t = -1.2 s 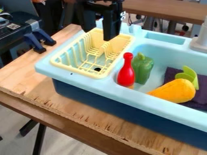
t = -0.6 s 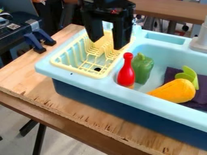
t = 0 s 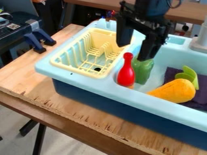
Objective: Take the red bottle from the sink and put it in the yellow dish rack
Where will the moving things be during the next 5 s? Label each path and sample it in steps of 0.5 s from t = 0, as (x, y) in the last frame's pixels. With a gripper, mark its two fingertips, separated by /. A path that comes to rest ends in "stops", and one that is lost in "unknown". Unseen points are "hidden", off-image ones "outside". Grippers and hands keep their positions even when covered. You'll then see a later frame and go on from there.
red bottle: (126, 81) (126, 81) (126, 81) (126, 80) (129, 75) (125, 61) (114, 47) (101, 33) (98, 42) (97, 57) (98, 64)
black robot gripper: (123, 45)/(143, 60) (122, 50)/(142, 65) (120, 55)/(137, 68) (122, 57)/(134, 67) (125, 54)/(133, 60) (121, 40)/(130, 46) (109, 25)/(118, 31) (95, 11)/(103, 16) (93, 21)/(101, 26) (94, 37)/(102, 42) (94, 45)/(106, 55)

